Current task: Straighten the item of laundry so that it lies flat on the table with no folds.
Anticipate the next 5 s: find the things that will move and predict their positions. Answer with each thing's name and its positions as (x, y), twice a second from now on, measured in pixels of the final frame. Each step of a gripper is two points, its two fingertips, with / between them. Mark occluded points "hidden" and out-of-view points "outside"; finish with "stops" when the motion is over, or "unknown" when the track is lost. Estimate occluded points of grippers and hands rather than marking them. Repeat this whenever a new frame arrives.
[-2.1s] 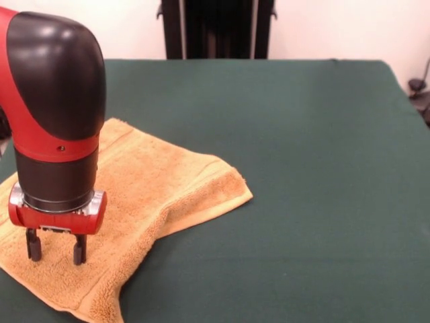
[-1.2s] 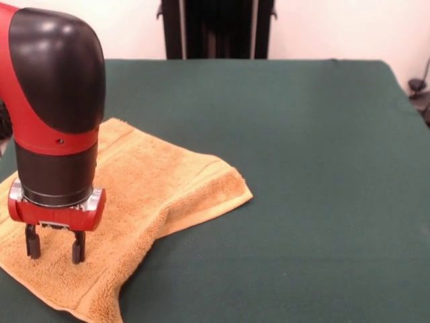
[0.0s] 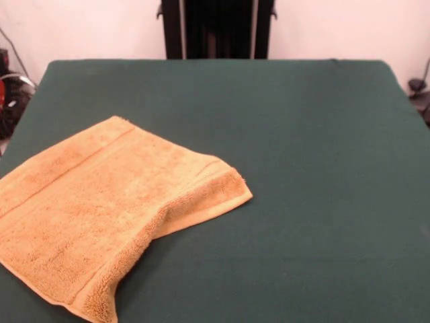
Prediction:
gripper: outside outside outside outside outside outside outside outside outside (8, 188)/outside outside

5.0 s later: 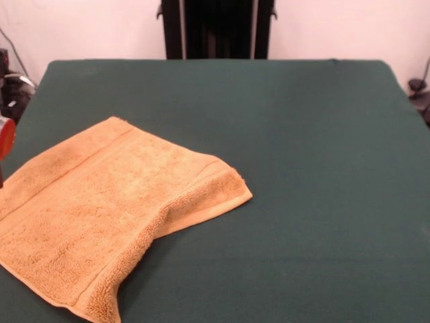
gripper: outside outside (12, 207)/outside (30, 213)/outside (60, 220)/(28, 216) (76, 221)/(45, 218) (71, 218)/(41, 215) (74, 221)/(43, 217) (66, 219)/(36, 214) (43, 205)/(13, 199) (32, 186)/(2, 180)

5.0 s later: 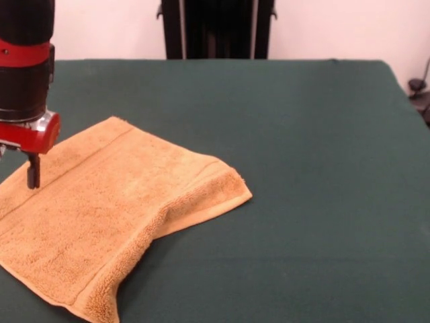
gripper: (32, 186)/(2, 180) (30, 186)/(0, 179) (33, 181)/(4, 174) (56, 176)/(29, 170) (67, 173)/(40, 168) (71, 165)/(44, 159) (83, 140)/(55, 135) (81, 135)/(53, 130) (82, 135)/(53, 130) (102, 142)/(74, 139) (129, 148)/(101, 146)

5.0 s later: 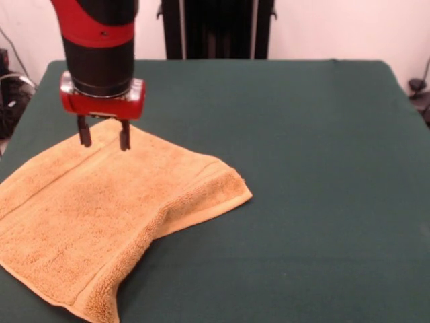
gripper: (126, 148)/(98, 145) (140, 150)/(113, 147) (138, 144)/(110, 142) (137, 142)/(110, 140) (134, 156)/(107, 154) (129, 177)/(102, 175) (139, 182)/(112, 181) (143, 183)/(116, 181) (143, 183)/(117, 182) (142, 190)/(115, 188) (141, 190)/(115, 189)

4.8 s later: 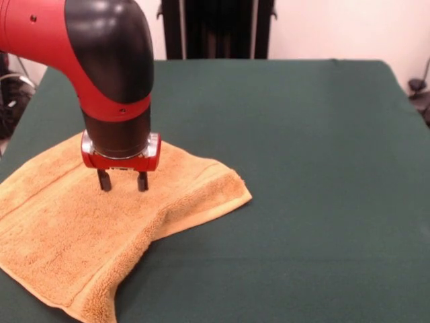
orange towel: (98, 208) (98, 208) (98, 208) (98, 208) (98, 208) (98, 208) (100, 207) (103, 207) (105, 207) (120, 201) (140, 191)
gripper: (142, 190)/(115, 189) (141, 190)/(115, 189) (141, 190)/(115, 189) (142, 190)/(115, 188) (143, 189)/(116, 186) (143, 189)/(117, 184) (145, 188)/(120, 182) (152, 186)/(127, 180) (152, 186)/(128, 179) (164, 179)/(140, 172) (188, 163)/(164, 157)

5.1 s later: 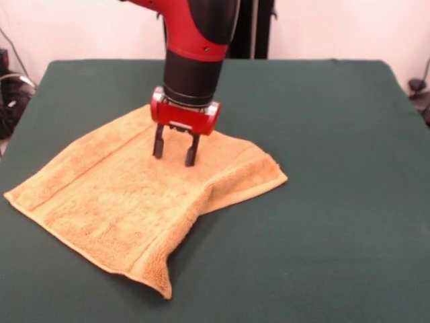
gripper: (188, 162)/(164, 156) (185, 146)/(162, 140) (196, 132)/(174, 126) (201, 122)/(180, 117) (206, 107)/(186, 103) (187, 117)/(166, 113) (143, 145)/(120, 141) (131, 157)/(107, 152) stops

